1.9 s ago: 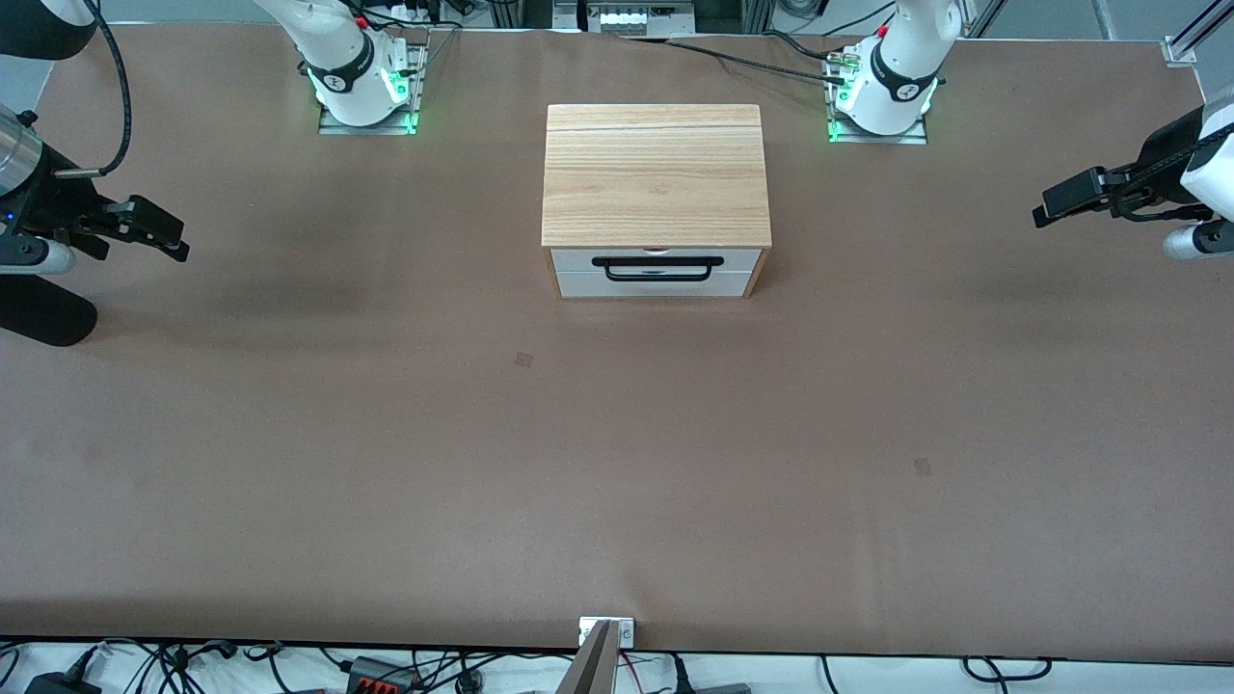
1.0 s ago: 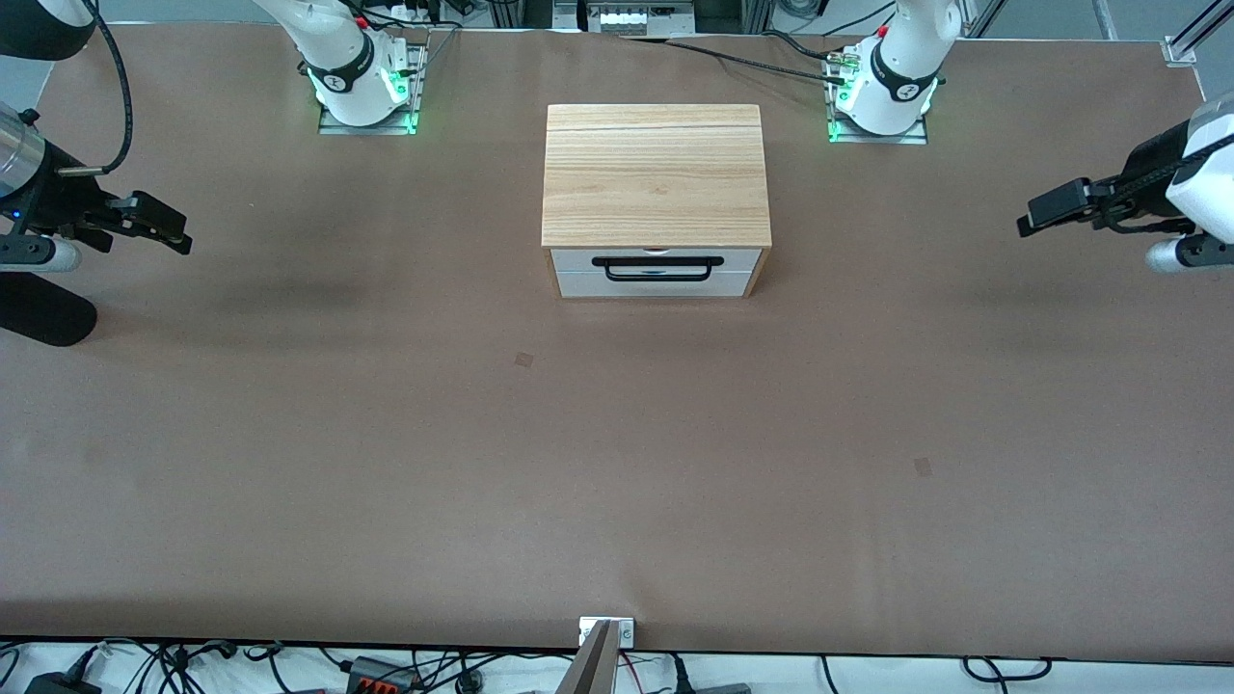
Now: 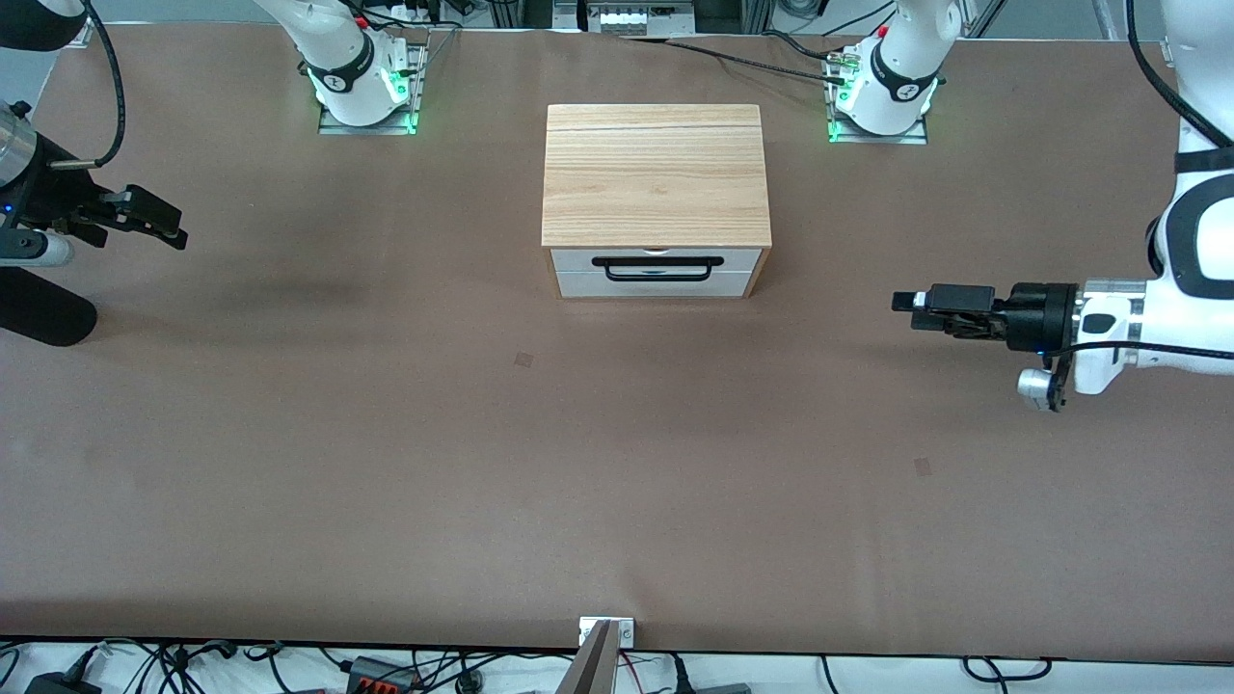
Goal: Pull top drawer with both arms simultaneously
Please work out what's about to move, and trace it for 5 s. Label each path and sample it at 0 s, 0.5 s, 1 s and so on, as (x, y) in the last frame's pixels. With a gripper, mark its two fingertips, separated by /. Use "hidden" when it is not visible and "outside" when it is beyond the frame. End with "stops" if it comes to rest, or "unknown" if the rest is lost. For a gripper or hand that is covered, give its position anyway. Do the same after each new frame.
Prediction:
robot's left gripper: (891, 301)/(909, 321) (856, 309)/(865, 329) (811, 305)/(806, 325) (761, 305)/(751, 322) (735, 293)/(726, 310) (724, 280)/(714, 297) (713, 276)/(707, 288) (703, 270)/(698, 281) stops
robot's right gripper: (107, 241)/(180, 243) (132, 254)/(203, 254) (269, 293)/(319, 290) (395, 334)/(426, 333) (454, 357)/(467, 351) (549, 334)/(564, 324) (605, 318)/(611, 301) (624, 293)/(625, 266) (629, 279)/(629, 259) stops

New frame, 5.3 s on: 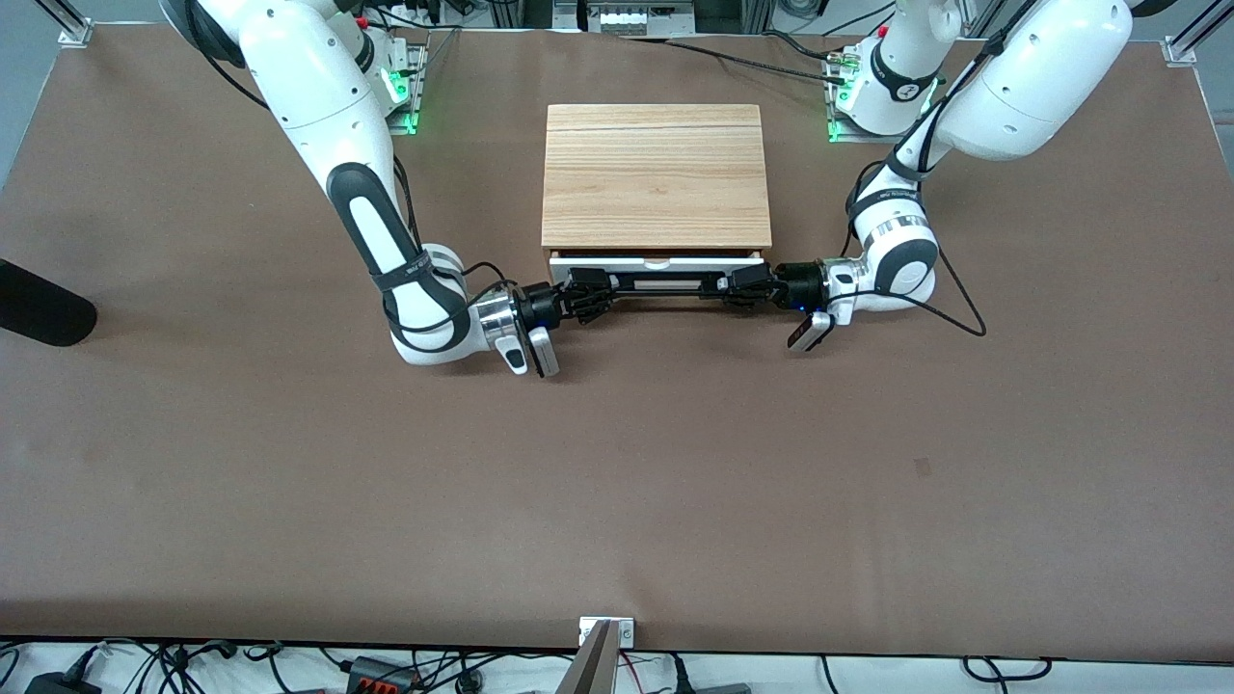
white-fronted wooden drawer with black handle: (656, 212) (656, 237) (656, 250) (657, 256) stops
robot's left gripper: (700, 290)/(698, 294) (703, 315)/(701, 319) (707, 332)/(705, 337) (708, 335)/(706, 340) (711, 335)/(707, 349) (743, 356)/(735, 379) (829, 358)/(842, 386) (1000, 312)/(1044, 347) (1108, 259)/(1185, 278) (1087, 266)/(1166, 273) (1055, 239)/(1136, 249)
robot's right gripper: (633, 286)/(633, 280) (636, 311)/(636, 306) (639, 330)/(639, 325) (639, 334)/(640, 329) (628, 365)/(629, 342) (623, 373)/(625, 343) (580, 401)/(596, 368) (519, 389)/(555, 360) (391, 347)/(442, 325) (268, 331)/(332, 316) (167, 317)/(242, 310)

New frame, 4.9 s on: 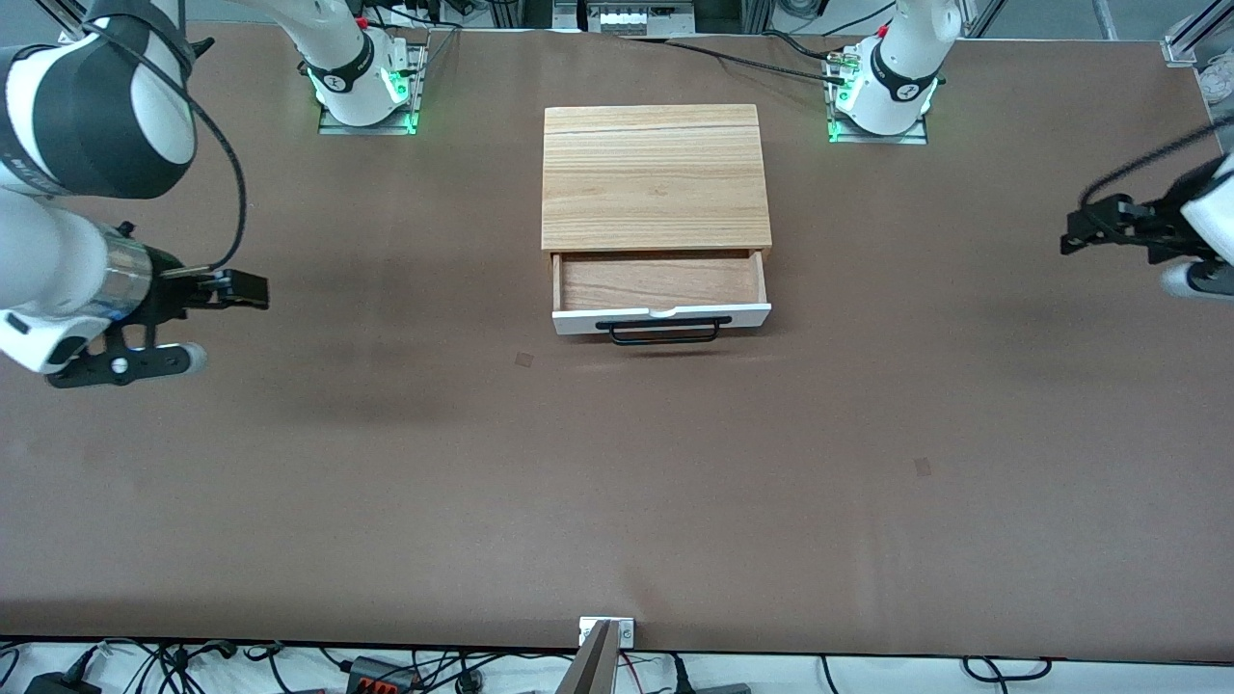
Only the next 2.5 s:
robot's left gripper: (1063, 245)/(1144, 255) (1049, 215)/(1129, 223) stops
robot's right gripper: (185, 310)/(259, 302) (65, 340)/(142, 341) (47, 321)/(125, 323) (81, 287)/(157, 290) (99, 246)/(172, 249) (101, 236)/(175, 237)

